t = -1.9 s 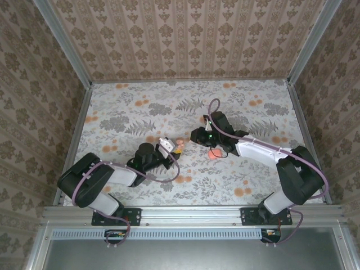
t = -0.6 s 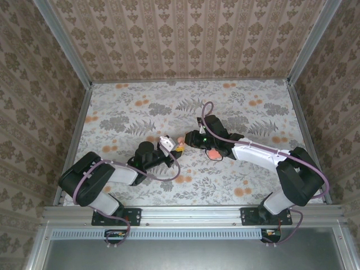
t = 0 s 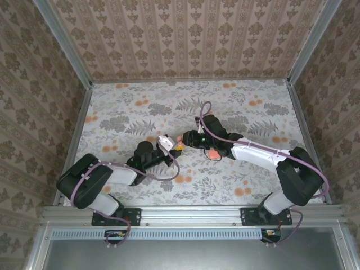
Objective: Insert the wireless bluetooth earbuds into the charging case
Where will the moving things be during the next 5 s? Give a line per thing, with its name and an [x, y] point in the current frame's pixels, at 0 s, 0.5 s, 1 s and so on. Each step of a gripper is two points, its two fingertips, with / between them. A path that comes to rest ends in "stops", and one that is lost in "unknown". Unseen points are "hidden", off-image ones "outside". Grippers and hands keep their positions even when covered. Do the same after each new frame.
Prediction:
round pink charging case: [180, 140] [180, 140] [182, 136] [184, 134] stops
robot's left gripper: [181, 144]/[183, 146] [181, 143]/[183, 145] [182, 140]/[184, 142] [184, 136]/[186, 139] stops
robot's right gripper: [183, 139]/[187, 140] [183, 137]/[188, 138] [194, 125]/[199, 125] [203, 126]/[209, 120] [203, 135]/[206, 125] [196, 143]/[197, 133] [190, 141]/[191, 131] [189, 141]/[190, 132] [189, 140]/[190, 131] [193, 138]/[193, 131] [189, 140]/[190, 134]

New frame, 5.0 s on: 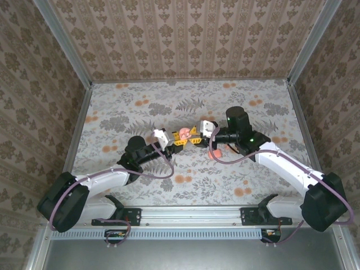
round pink charging case: [185, 134] [184, 134] [185, 134] [188, 137] [190, 137] [191, 138] [191, 141] stops
robot's left gripper: [185, 137]/[187, 140] [185, 137]/[186, 140] [185, 137]/[186, 140] [188, 140]/[189, 143] [190, 140]/[191, 143] [191, 140]/[192, 143] [191, 141]/[192, 144] [191, 141]/[192, 144] [191, 142]/[192, 145] [191, 142]/[192, 145] [184, 129]/[192, 146]
robot's right gripper: [189, 140]/[190, 134] [188, 141]/[189, 135] [186, 144]/[186, 136] [194, 140]/[196, 124] [196, 146]/[197, 127] [192, 149]/[192, 133] [196, 150]/[195, 136] [199, 146]/[199, 134] [195, 144]/[194, 135] [194, 143]/[193, 139] [195, 141]/[195, 138]

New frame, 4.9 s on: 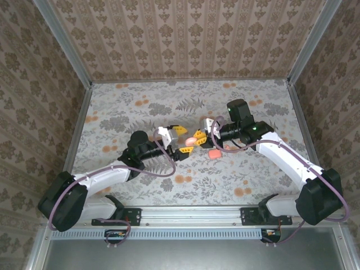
round pink charging case: [191, 142] [192, 141] [186, 140] [175, 139] [171, 138] [171, 137] stops
robot's left gripper: [187, 132]/[193, 147] [169, 126]/[184, 140] [146, 130]/[166, 133] [129, 139]/[148, 135] [125, 141]/[145, 136] [127, 142]/[146, 137] [135, 142]/[153, 139] [137, 140]/[155, 138] [137, 134]/[157, 136] [141, 131]/[161, 137] [144, 133]/[164, 140]
robot's right gripper: [194, 142]/[194, 139] [195, 142]/[196, 139] [188, 140]/[189, 138] [177, 138]/[179, 137] [172, 137]/[174, 136] [172, 139]/[174, 139] [173, 135]/[175, 135] [173, 136]/[177, 135] [175, 135]/[180, 135] [188, 133]/[198, 131] [206, 150]/[223, 148]

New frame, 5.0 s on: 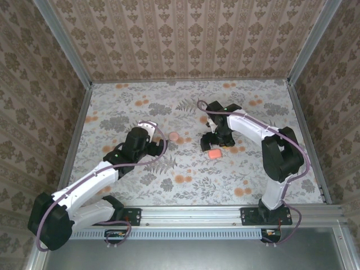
robot's left gripper: [144, 133]/[164, 140] [144, 134]/[164, 141] [143, 136]/[162, 142] [146, 136]/[164, 142] [153, 137]/[167, 141] [154, 137]/[168, 142] [155, 140]/[169, 145] [156, 140]/[170, 145] [172, 138]/[183, 148] [178, 133]/[189, 145] [179, 129]/[189, 138]
robot's right gripper: [206, 150]/[223, 148] [205, 156]/[222, 152] [208, 156]/[222, 152] [209, 156]/[222, 152] [203, 145]/[215, 146] [207, 151]/[222, 149] [206, 156]/[220, 153] [209, 157]/[220, 154] [194, 134]/[203, 135] [190, 129]/[195, 131] [185, 129]/[189, 131]

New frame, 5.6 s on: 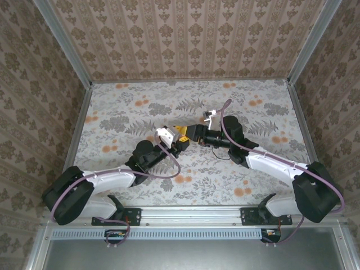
rectangular coral charging case: hidden hidden hidden [187, 133] [190, 136] [190, 138] [194, 145] [193, 150] [189, 151] stops
robot's left gripper: [184, 129]/[190, 134] [187, 131]/[190, 134] [186, 129]/[188, 132] [188, 133]/[190, 136] [191, 135]/[191, 139] [191, 137]/[191, 140] [188, 135]/[191, 147] [186, 147]/[187, 159] [187, 150]/[188, 160] [188, 149]/[189, 157] [188, 151]/[189, 155]
robot's right gripper: [182, 132]/[186, 135] [181, 131]/[187, 135] [195, 133]/[203, 126] [198, 140]/[200, 127] [195, 143]/[193, 132] [194, 140]/[194, 137] [202, 144]/[202, 141] [198, 151]/[197, 149] [193, 152]/[193, 150] stops

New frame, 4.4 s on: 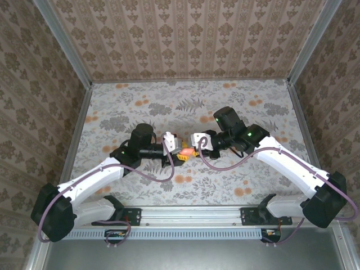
rectangular coral charging case: [187, 152] [187, 151] [188, 150] [189, 149] [186, 147] [178, 144] [175, 142] stops
robot's left gripper: [188, 149]/[189, 158] [188, 151]/[189, 155] [188, 151]/[189, 155] [188, 149]/[189, 154] [186, 149]/[187, 153] [177, 146]/[179, 150] [174, 144]/[176, 147] stops
robot's right gripper: [192, 153]/[191, 150] [192, 153]/[191, 150] [192, 154]/[191, 146] [195, 142]/[196, 134] [196, 136]/[198, 127] [199, 133]/[206, 128] [202, 138]/[212, 140] [202, 139]/[211, 142] [203, 141]/[210, 144] [200, 140]/[207, 142] [199, 137]/[205, 140]

